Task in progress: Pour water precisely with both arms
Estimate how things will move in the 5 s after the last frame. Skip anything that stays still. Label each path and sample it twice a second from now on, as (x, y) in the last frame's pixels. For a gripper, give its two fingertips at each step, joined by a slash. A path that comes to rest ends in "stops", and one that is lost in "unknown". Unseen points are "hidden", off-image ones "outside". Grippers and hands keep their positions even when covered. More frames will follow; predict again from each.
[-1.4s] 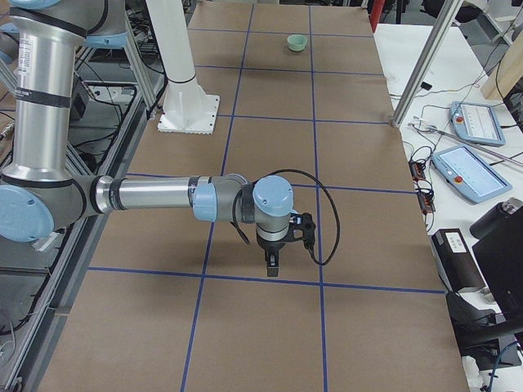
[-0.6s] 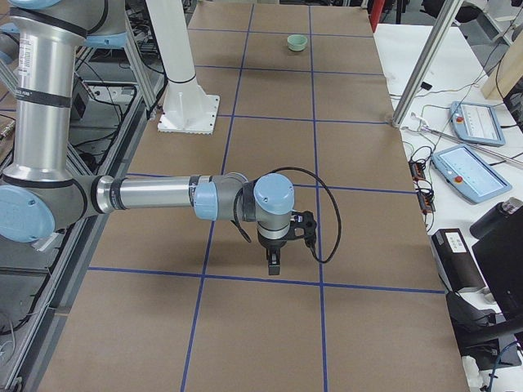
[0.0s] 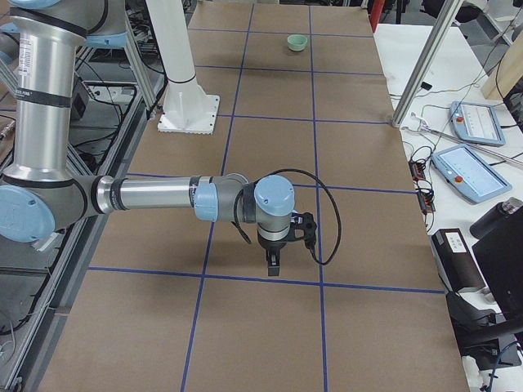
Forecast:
pale green bowl: (297, 42) (297, 42) (297, 42) (297, 43) (297, 44) (297, 45) (298, 55) (299, 69) (290, 94) (287, 105) (288, 109)
robot's left gripper: outside (295, 9)/(292, 14) (298, 16)/(297, 22) (298, 28)/(296, 34) (296, 34)/(294, 41) (297, 40)/(297, 42) (303, 43)/(303, 43) (299, 63)/(299, 63) (287, 91)/(287, 91) (288, 103)/(288, 103) (288, 105)/(288, 105)

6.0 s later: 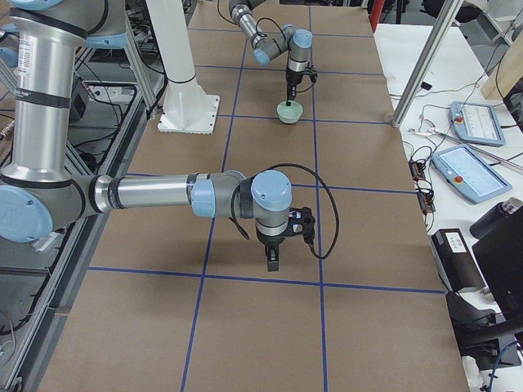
robot's left gripper: (289, 106)/(289, 106) (288, 104)/(289, 109) (291, 93)/(293, 100) (291, 88)/(293, 95) stops
robot's right gripper: (271, 236)/(273, 265) (271, 236)/(273, 265) (268, 223)/(273, 251) (263, 207)/(275, 230) (264, 221)/(279, 241) (267, 217)/(281, 236) (274, 216)/(289, 234) (276, 213)/(289, 231) (279, 211)/(292, 229) stops

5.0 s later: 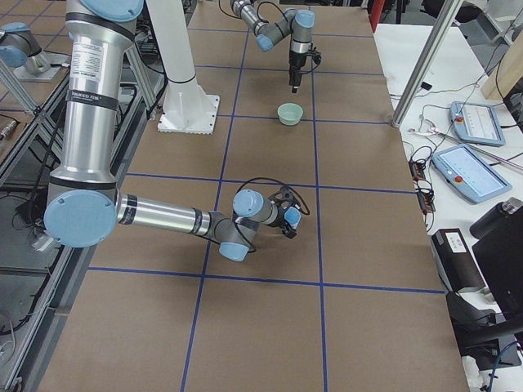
light blue cup: (290, 220) (290, 220) (290, 220) (291, 219) (295, 204) (301, 183) (302, 159) (294, 133) (287, 120) (284, 112) (286, 110)
robot's left gripper: (292, 86)/(294, 93) (292, 86)/(294, 93) (292, 86)/(294, 93) (292, 86)/(294, 93) (292, 86)/(294, 93) (294, 82)/(297, 89) (295, 70)/(296, 77) (296, 58)/(297, 64) (295, 53)/(296, 60) stops
robot's right gripper: (281, 214)/(294, 231) (280, 216)/(293, 233) (283, 214)/(296, 230) (284, 214)/(297, 230) (288, 210)/(299, 222) (297, 183)/(307, 195) (299, 151)/(309, 161) (291, 126)/(300, 134) (284, 115)/(293, 121) (281, 110)/(291, 114) (284, 111)/(295, 111)

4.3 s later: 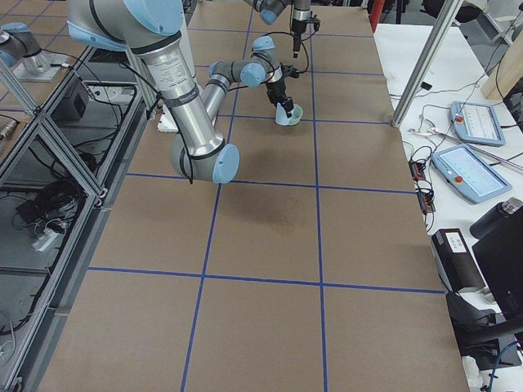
light blue cup: (283, 114) (285, 111) (288, 108) (291, 105) (293, 104) (295, 103) (297, 102) (298, 101) (301, 102) (301, 120) (297, 158)
robot's right gripper: (280, 113)/(289, 117) (283, 110)/(293, 112) (285, 112)/(297, 111) (286, 112)/(299, 108) (288, 114)/(301, 108) (291, 112)/(303, 104) (293, 111)/(305, 103) (294, 109)/(305, 101) (296, 107)/(308, 98) (297, 122)/(309, 122) (294, 161)/(303, 169)

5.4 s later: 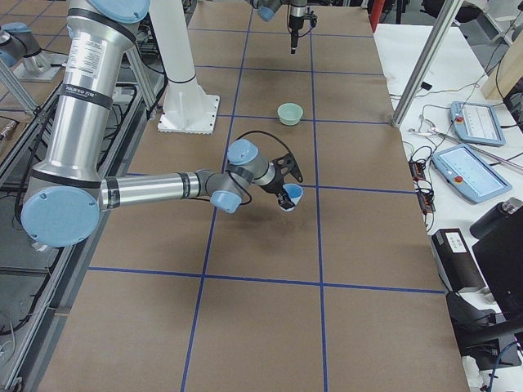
pale green bowl: (289, 114) (289, 114) (289, 114) (289, 114) (289, 114) (289, 114) (289, 114) (289, 114) (289, 114) (289, 111) (287, 91)
light blue cup: (291, 197) (288, 203) (284, 210) (282, 214) (280, 215) (279, 217) stops
robot's left gripper: (293, 48)/(294, 55) (293, 48)/(293, 54) (293, 48)/(293, 54) (293, 48)/(293, 54) (293, 48)/(293, 54) (293, 47)/(293, 53) (293, 51)/(294, 57) (289, 72)/(291, 79) (287, 93)/(290, 101) (287, 103)/(289, 111) (290, 106)/(290, 107)
robot's right gripper: (288, 190)/(294, 204) (290, 207)/(294, 222) (283, 204)/(286, 219) (281, 209)/(282, 224) (279, 210)/(281, 225) (278, 211)/(280, 226) (275, 209)/(278, 229) (275, 207)/(278, 227) (283, 205)/(287, 227) (291, 201)/(294, 225) (298, 200)/(302, 225)

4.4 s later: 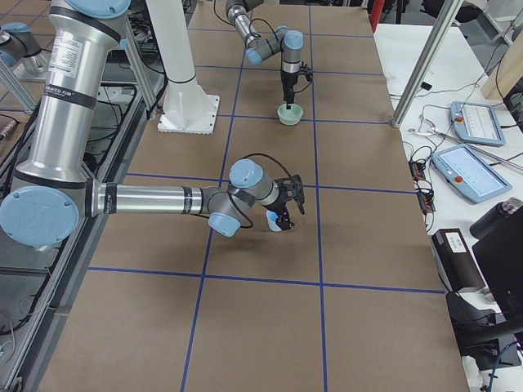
pale green bowl: (289, 114) (287, 94) (285, 74) (282, 55) (281, 44) stops
robot's left gripper: (287, 102)/(289, 110) (289, 107)/(289, 108) (289, 76)/(289, 76) (284, 43)/(284, 43) (284, 38)/(284, 38) (287, 32)/(286, 34) (295, 13)/(292, 19) outside/(294, 6) outside stops
robot's right gripper: (290, 201)/(293, 225) (298, 200)/(302, 224) (295, 209)/(300, 234) (293, 212)/(298, 238) (293, 212)/(298, 238) (293, 212)/(298, 238) (290, 214)/(294, 240) (289, 219)/(292, 245) (283, 227)/(287, 253) (285, 226)/(289, 252) (291, 226)/(296, 252)

